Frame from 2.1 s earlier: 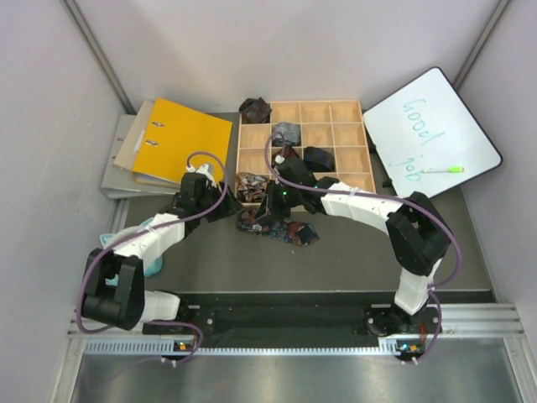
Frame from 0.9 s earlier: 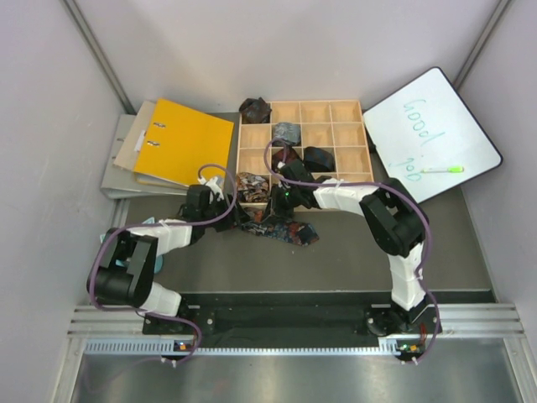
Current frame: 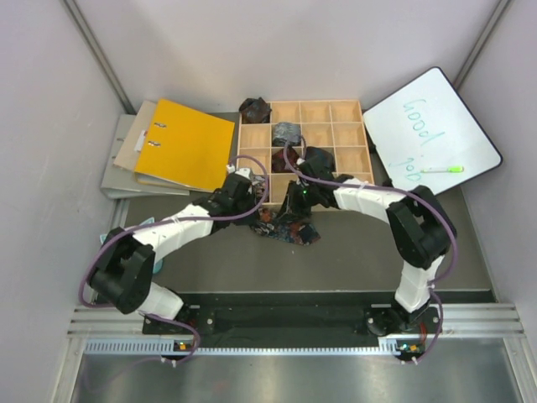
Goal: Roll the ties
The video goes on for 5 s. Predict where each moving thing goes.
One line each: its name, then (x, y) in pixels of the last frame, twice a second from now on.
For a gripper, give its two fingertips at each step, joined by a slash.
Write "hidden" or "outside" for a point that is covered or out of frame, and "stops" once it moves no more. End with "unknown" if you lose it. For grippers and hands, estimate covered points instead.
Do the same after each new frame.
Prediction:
dark floral patterned tie: (285, 228) (284, 228) (292, 230) (301, 232) (303, 236) (291, 233) (290, 231) (289, 231) (289, 231) hidden (289, 230)
robot's left gripper: (252, 218)/(259, 218) (252, 216)/(258, 217) (270, 219)/(275, 222) (286, 231)/(291, 235) (293, 234)/(310, 248) (278, 225)/(289, 228) (269, 256)/(269, 256) (282, 251)/(282, 251) (281, 250)/(281, 250) (280, 238)/(280, 238) (268, 245)/(277, 245)
robot's right gripper: (278, 218)/(280, 219) (313, 224)/(317, 226) (338, 226)/(341, 229) (347, 228)/(350, 230) (347, 227)/(350, 230) (329, 202)/(337, 206) (292, 206)/(303, 210) (289, 211)/(300, 214) (287, 224)/(297, 227) stops

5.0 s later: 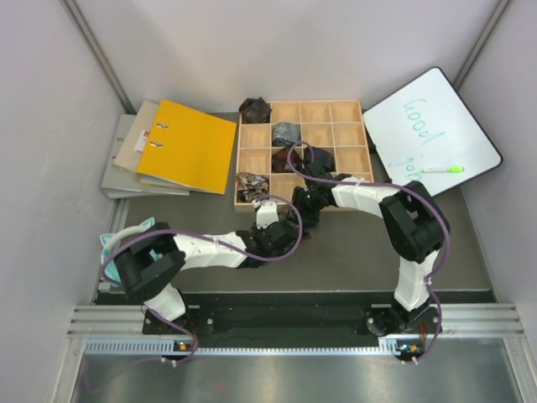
dark floral patterned tie: (289, 230) (288, 229) (288, 229) (289, 229) (292, 228) (293, 228) (291, 231) (292, 217) (294, 193) (286, 171) (277, 147)
robot's left gripper: (270, 243)/(278, 243) (252, 256)/(270, 251) (266, 254)/(281, 246) (268, 240)/(283, 229) (277, 236)/(288, 227) (283, 231)/(289, 227) (281, 229)/(289, 227) (272, 228)/(280, 226) (282, 193)/(290, 192) (276, 182)/(284, 180) (267, 149)/(275, 147)
robot's right gripper: (286, 224)/(296, 228) (293, 224)/(303, 227) (300, 219)/(309, 222) (297, 219)/(306, 222) (296, 220)/(304, 223) (295, 221)/(303, 224) (297, 220)/(305, 223) (321, 212)/(329, 216) (327, 230)/(335, 234) (328, 232)/(335, 236) (323, 231)/(329, 234)

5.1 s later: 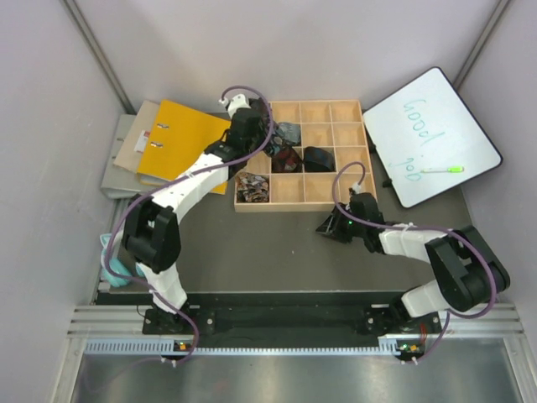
dark floral patterned tie: (274, 140) (264, 131) (265, 132) (262, 133) (260, 135) (258, 136) stops
robot's left gripper: (260, 138)/(268, 135) (251, 130)/(258, 126) (256, 128)/(262, 124) (251, 134)/(257, 130) (251, 137)/(256, 133) (245, 141)/(250, 137) (243, 143)/(254, 136) (234, 149)/(251, 141) (208, 168)/(227, 160) (184, 215)/(199, 211) (183, 210)/(197, 208)
robot's right gripper: (318, 231)/(324, 234) (310, 231)/(315, 232) (306, 231)/(311, 232) stops

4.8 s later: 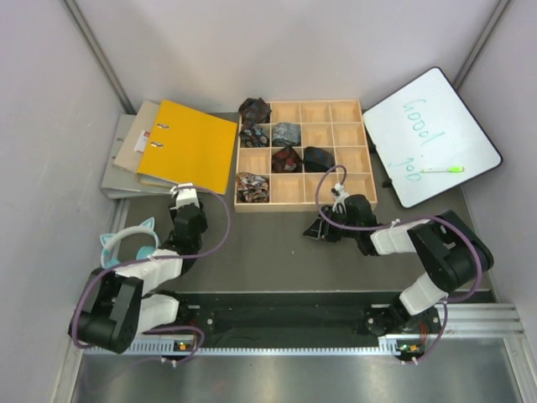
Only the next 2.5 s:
robot's left gripper: (183, 214)/(196, 211) (183, 202)/(196, 201) (182, 198)/(196, 197) (176, 197)/(202, 195) stops
robot's right gripper: (304, 233)/(310, 234) (304, 234)/(310, 234) (303, 234)/(308, 235) (310, 229)/(331, 229) (354, 200)/(384, 199) (374, 201)/(403, 200)

